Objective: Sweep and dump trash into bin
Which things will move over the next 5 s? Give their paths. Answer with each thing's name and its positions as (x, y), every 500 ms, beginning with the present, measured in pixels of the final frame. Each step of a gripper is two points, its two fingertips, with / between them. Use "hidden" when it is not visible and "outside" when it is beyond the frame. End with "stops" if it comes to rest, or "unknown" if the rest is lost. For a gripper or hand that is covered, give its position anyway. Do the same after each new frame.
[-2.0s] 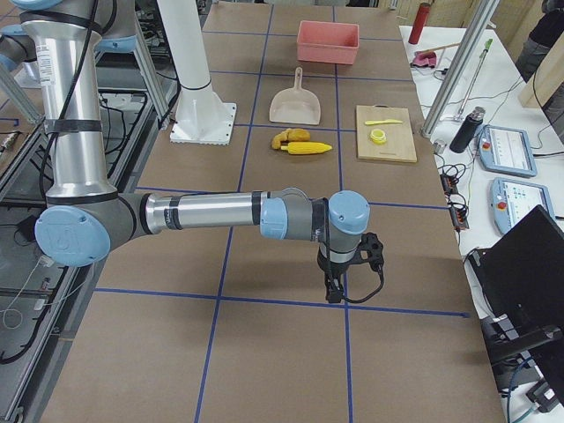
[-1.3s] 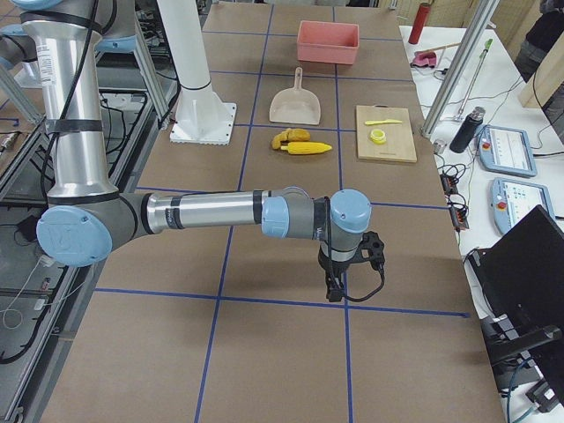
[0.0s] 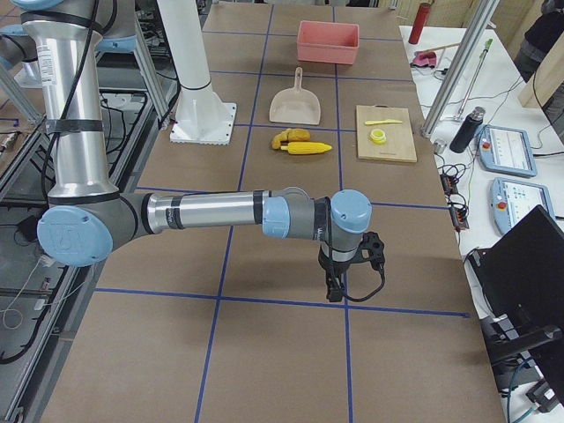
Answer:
robot's left gripper: outside/(325, 7) outside/(327, 7) (328, 1)/(327, 8) (331, 6)/(328, 13) (326, 22)/(318, 28) (317, 36)/(303, 39) (311, 52)/(295, 53) (304, 65)/(288, 65) (304, 67)/(287, 67) (304, 68)/(287, 68) (305, 70)/(289, 71)
robot's right gripper: (325, 265)/(330, 296) (324, 265)/(329, 296) (328, 254)/(334, 285) (322, 215)/(326, 243) (294, 191)/(297, 216) (271, 201)/(275, 225) (279, 206)/(281, 229) (286, 203)/(288, 224) (282, 207)/(283, 228) (275, 211)/(275, 223) (275, 213)/(275, 219)

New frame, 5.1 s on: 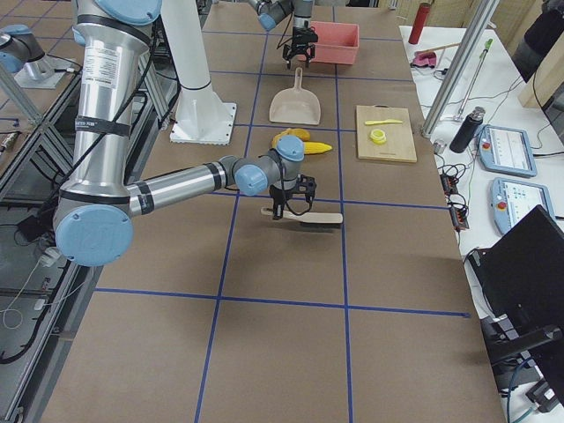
beige hand brush with black bristles: (308, 219) (314, 183) (314, 155) (298, 147) (288, 148) (282, 149) (282, 144) (281, 138) (280, 132) (280, 125) (282, 118)
yellow corn cob: (307, 148) (307, 148) (307, 148) (307, 148) (307, 148) (307, 146) (306, 142) (306, 138) (306, 132) (306, 127) (308, 122)
brown potato: (299, 135) (299, 135) (299, 135) (299, 135) (299, 135) (299, 134) (299, 130) (299, 127) (299, 121) (300, 115) (303, 110)
tan ginger root: (280, 138) (280, 138) (280, 138) (280, 138) (280, 138) (280, 138) (279, 135) (279, 133) (278, 128) (277, 124) (277, 121)
robot's left gripper: (306, 69)/(290, 70) (315, 62)/(298, 64) (314, 66)/(297, 68) (312, 74)/(295, 75) (312, 77)/(294, 77) (312, 78)/(294, 79) (311, 78)/(293, 78) (310, 80)/(293, 80) stops
robot's right gripper: (276, 213)/(275, 219) (286, 178)/(286, 183) (283, 151)/(284, 156) (267, 143)/(268, 147) (253, 146)/(254, 150) (256, 148)/(256, 152) (257, 143)/(257, 147) (254, 136)/(254, 140) (254, 127)/(254, 131) (253, 121)/(253, 125) (256, 114)/(256, 118)

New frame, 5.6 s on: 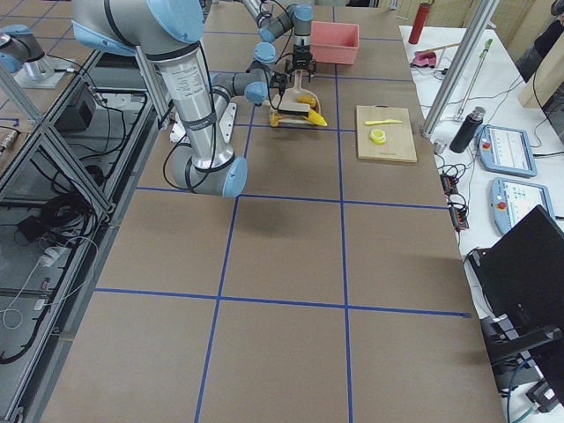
beige hand brush with black bristles: (285, 108) (282, 113) (279, 117) (276, 121) (266, 127) (263, 126) (264, 122) (266, 117) (272, 111) (277, 106) (274, 110)
robot's right gripper: (258, 102)/(258, 107) (257, 94)/(256, 99) (258, 96)/(256, 101) (248, 112)/(247, 117) (237, 119)/(236, 123) (236, 116)/(235, 120) (237, 113)/(236, 117) (239, 107)/(238, 111) (243, 100)/(243, 105) (249, 96)/(248, 101) (248, 107)/(247, 111)

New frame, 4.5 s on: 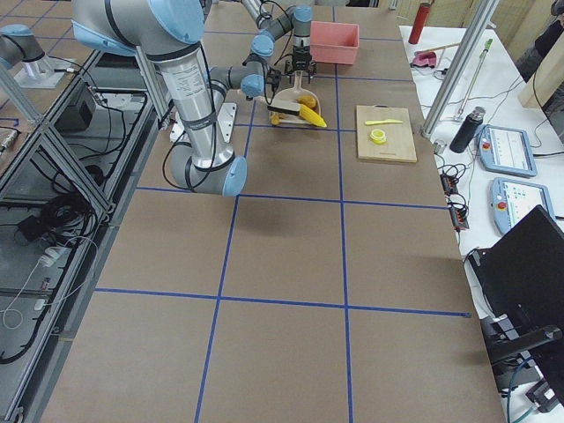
beige hand brush with black bristles: (278, 106) (274, 110) (271, 114) (269, 117) (276, 111) (284, 105) (293, 104) (304, 118) (316, 132) (314, 137) (306, 137)
robot's right gripper: (249, 96)/(248, 101) (248, 106)/(247, 111) (244, 111)/(243, 115) (243, 106)/(242, 110) (248, 97)/(247, 101) (258, 88)/(257, 92) (263, 93)/(261, 98) (269, 112)/(269, 117) (284, 129)/(284, 134) (289, 137)/(290, 142) (274, 134)/(275, 138)

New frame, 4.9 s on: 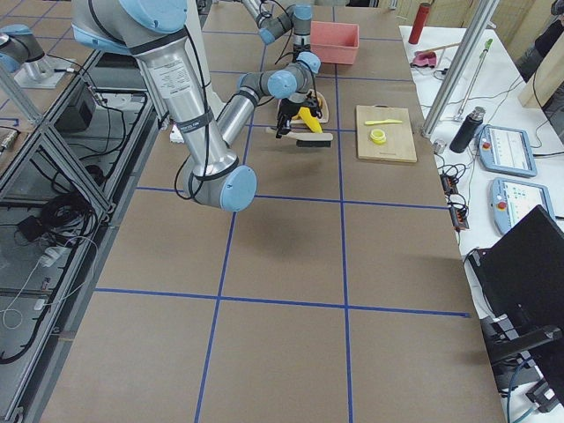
beige hand brush with black bristles: (306, 137) (307, 132) (308, 126) (304, 118) (301, 109) (302, 105) (306, 102) (312, 110) (320, 122) (325, 151) (324, 183)
beige dustpan: (303, 102) (303, 102) (303, 102) (303, 102) (303, 102) (303, 103) (304, 103) (305, 104) (305, 105) (319, 95) (341, 76)
yellow corn cob: (310, 119) (309, 116) (307, 113) (305, 107) (302, 101) (302, 103) (304, 107) (305, 107) (306, 107) (319, 96) (339, 76)
tan ginger root: hidden hidden hidden hidden (286, 109) (287, 109) (287, 109) (288, 110) (288, 111) (303, 101) (326, 85)
robot's left gripper: (303, 86)/(297, 86) (303, 86)/(297, 86) (303, 86)/(297, 86) (303, 86)/(297, 86) (303, 86)/(297, 86) (304, 86)/(297, 86) (304, 86)/(297, 86) (304, 86)/(298, 87) (305, 86)/(298, 86) (307, 83)/(300, 84) (326, 65)/(320, 67)
robot's right gripper: (277, 134)/(278, 139) (275, 131)/(276, 135) (281, 121)/(282, 125) (276, 109)/(276, 113) (273, 103)/(273, 108) (275, 96)/(275, 101) (279, 92)/(278, 97) (282, 94)/(281, 100) (289, 116)/(288, 122) (300, 151)/(300, 157) (295, 182)/(295, 188)

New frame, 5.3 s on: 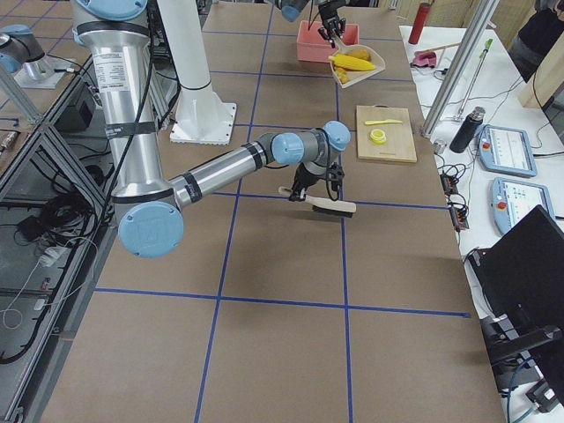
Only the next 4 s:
beige hand brush with black bristles: (323, 204) (316, 205) (312, 204) (308, 202) (305, 200) (305, 200) (305, 200) (305, 200) hidden
beige dustpan: (355, 63) (358, 37) (348, 28) (336, 22) (323, 15) (319, 15) stops
yellow corn cob: (352, 63) (356, 37) (347, 28) (334, 22) (322, 16) (318, 15) (317, 21) (316, 28) hidden
brown potato: (359, 56) (358, 30) (347, 20) (335, 14) (322, 7) (319, 7) (324, 20) (331, 36) (331, 40)
tan ginger root: (341, 73) (349, 48) (341, 39) (329, 32) (317, 26) (313, 25) (315, 30) (319, 36) hidden
robot's left gripper: (340, 47)/(334, 49) (339, 25)/(335, 27) (326, 9)/(322, 12) (314, 2)/(311, 5) (303, 0)/(299, 3) outside/(296, 1) outside stops
robot's right gripper: (291, 194)/(291, 200) (284, 196)/(284, 202) (282, 197)/(282, 203) (281, 196)/(280, 205) (281, 195)/(280, 206) (284, 188)/(283, 207) (316, 184)/(317, 205) (358, 200)/(360, 223) (358, 239)/(360, 266)

